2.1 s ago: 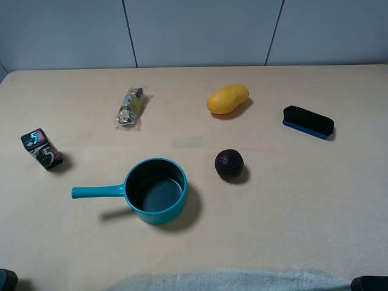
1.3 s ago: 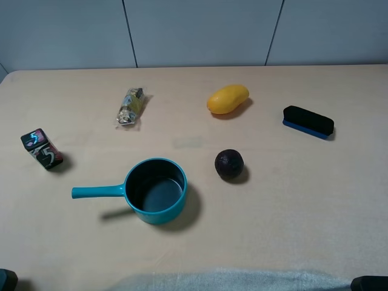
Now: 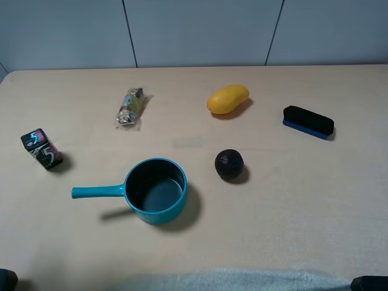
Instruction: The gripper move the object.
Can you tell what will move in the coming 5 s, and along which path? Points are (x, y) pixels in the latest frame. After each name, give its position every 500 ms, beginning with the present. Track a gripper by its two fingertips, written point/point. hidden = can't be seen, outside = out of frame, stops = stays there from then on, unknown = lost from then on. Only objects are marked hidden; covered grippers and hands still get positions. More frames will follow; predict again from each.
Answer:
black robot gripper: outside (0, 109)/(7, 130) (27, 110)/(35, 137) (9, 126)/(15, 148) (6, 137)/(9, 159) (23, 138)/(22, 162) (39, 138)/(36, 162) (49, 144)/(48, 168) (52, 148)/(51, 172) (51, 152)/(53, 170) (47, 156)/(53, 166)

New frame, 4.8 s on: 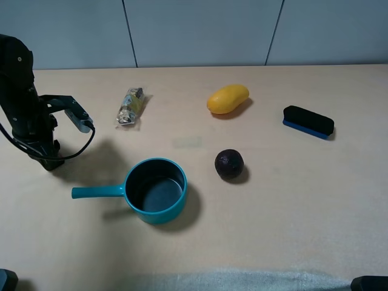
black chewing gum container: (42, 150) (44, 144) (50, 125) (70, 97) (94, 78) (114, 77) (144, 66) (169, 56) (174, 62) (173, 73) (176, 86)
black robot gripper: (47, 156)/(53, 166) (49, 149)/(56, 160) (53, 131)/(62, 141) (71, 103)/(83, 112) (92, 85)/(107, 92) (111, 84)/(127, 91) (139, 73)/(156, 81) (162, 63)/(180, 70) (166, 69)/(182, 76) (166, 80)/(181, 86) (168, 93)/(183, 99)

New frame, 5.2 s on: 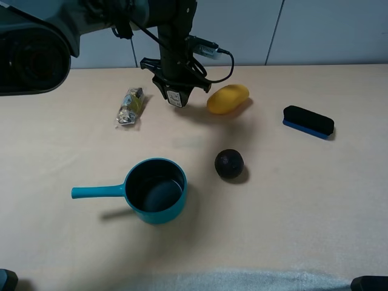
black chewing gum container: (178, 90) (185, 90) (189, 89) (187, 89) (188, 94) stops
black robot gripper: (170, 96)/(185, 103) (177, 98)/(193, 103) (180, 97)/(196, 102) (179, 96)/(195, 101) (175, 98)/(199, 105) (171, 92)/(199, 101) (167, 84)/(197, 95) (163, 75)/(197, 86) (159, 24)/(201, 34) outside (0, 32)/(4, 57)

